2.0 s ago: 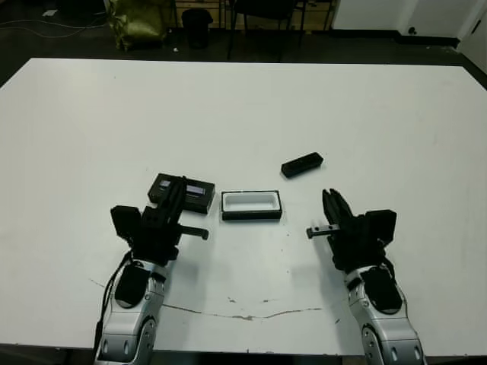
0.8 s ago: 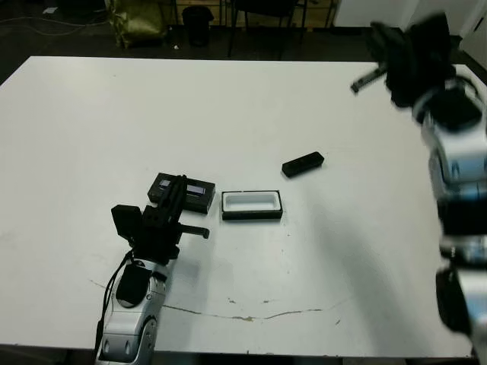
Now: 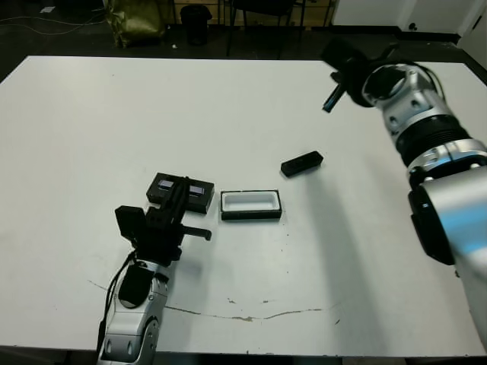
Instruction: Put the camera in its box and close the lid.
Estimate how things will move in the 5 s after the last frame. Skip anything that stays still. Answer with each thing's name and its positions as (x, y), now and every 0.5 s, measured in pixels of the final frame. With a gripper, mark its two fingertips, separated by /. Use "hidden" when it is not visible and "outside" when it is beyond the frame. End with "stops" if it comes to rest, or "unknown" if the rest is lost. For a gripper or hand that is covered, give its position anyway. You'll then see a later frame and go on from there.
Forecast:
small black camera: (302, 165) (302, 165) (302, 165) (302, 165) (302, 165) (302, 165) (303, 167) (304, 170) (305, 173) stops
right gripper: (332, 75)/(338, 71) (314, 117)/(320, 114) (312, 134)/(318, 131) (311, 140)/(317, 137) (308, 145)/(314, 142) (305, 149)/(310, 145) (305, 153)/(310, 149) (307, 157)/(311, 153) (310, 161)/(313, 157) (312, 164)/(315, 159) (313, 169)/(316, 163)

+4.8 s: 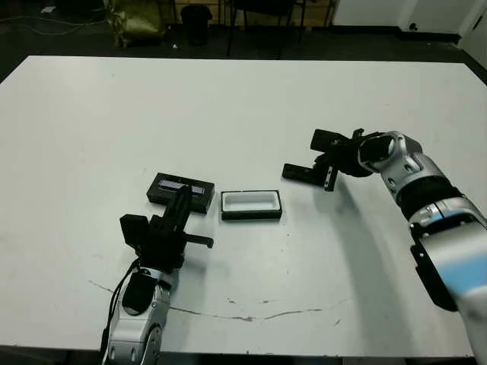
small black camera: (305, 175) (303, 179) (299, 183) (294, 186) stops
right gripper: (314, 166)/(317, 160) (313, 175)/(315, 169) (312, 184)/(313, 179) (307, 192)/(308, 186) (336, 183)/(339, 177) (324, 158)/(330, 152) (309, 161)/(328, 152) (296, 171)/(331, 159) (284, 182)/(335, 167) (281, 183)/(333, 169) (281, 185)/(329, 173)

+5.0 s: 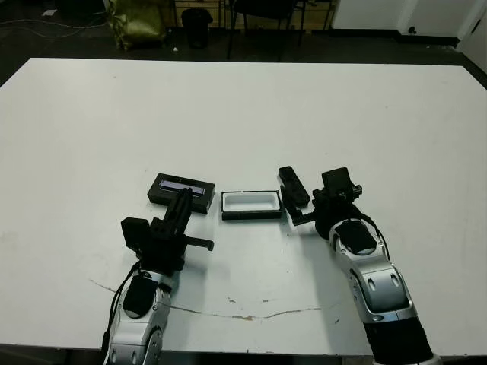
small black camera: (294, 186) (294, 187) (293, 187) (293, 188) (305, 179) (316, 148) (294, 134) (265, 165) (253, 192) (252, 195) (251, 198)
right gripper: (281, 185)/(329, 173) (280, 186)/(322, 175) (280, 186)/(313, 178) (284, 186)/(300, 182) (295, 181)/(313, 175) (306, 154)/(322, 142) (286, 143)/(295, 124) (261, 175)/(263, 153) (251, 202)/(250, 181) (250, 205)/(249, 184) (249, 207)/(248, 187)

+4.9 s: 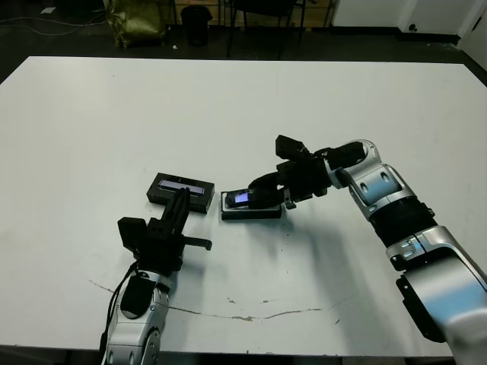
right gripper: (249, 207)/(248, 187) (248, 209)/(246, 188) (246, 215)/(242, 191) (247, 228)/(236, 191) (259, 200)/(265, 160) (271, 171)/(293, 129) (275, 159)/(300, 127) (266, 167)/(278, 154) (264, 172)/(269, 165) (264, 187)/(268, 181) (274, 189)/(279, 182)

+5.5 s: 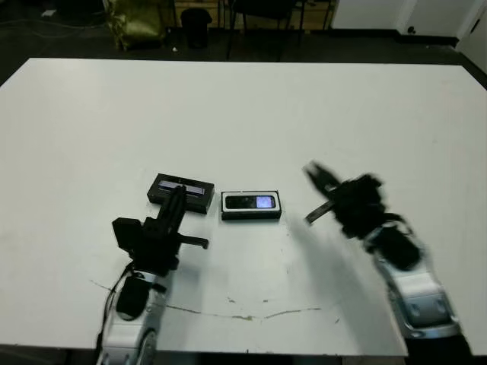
black box lid: (181, 193) (181, 193) (181, 193) (181, 193) (181, 193) (179, 198) (183, 202) (181, 206) (176, 212) (172, 215) (169, 213)
left gripper: (179, 186)/(184, 186) (166, 111)/(173, 115) (184, 102)/(187, 109) (195, 132)/(197, 138) (204, 167)/(205, 172) (205, 188)/(204, 191) (210, 195)/(207, 197) (210, 203)/(206, 205) (214, 215)/(210, 219) (209, 232)/(205, 235) (202, 242)/(198, 245)
right gripper: (304, 168)/(312, 161) (347, 149)/(356, 145) (346, 156)/(355, 153) (346, 161)/(354, 157) (347, 163)/(355, 160) (345, 164)/(354, 160) (346, 164)/(355, 160) (348, 165)/(356, 161) stops

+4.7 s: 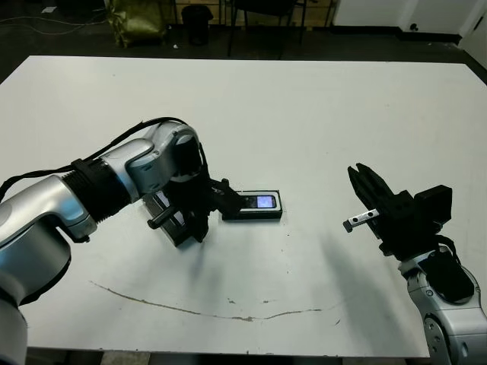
black box lid: (170, 215) (167, 212) (167, 211) (167, 211) (167, 211) (167, 211) (166, 212) (164, 213) (162, 215) (158, 217) (145, 220)
left gripper: (204, 240)/(200, 243) (201, 243)/(196, 247) (220, 274)/(215, 278) (234, 170)/(232, 175) (223, 167)/(223, 173) (217, 181)/(216, 186) (205, 194)/(203, 199) (201, 204)/(198, 209) (196, 214)/(193, 219) (189, 226)/(185, 230) (169, 240)/(164, 244)

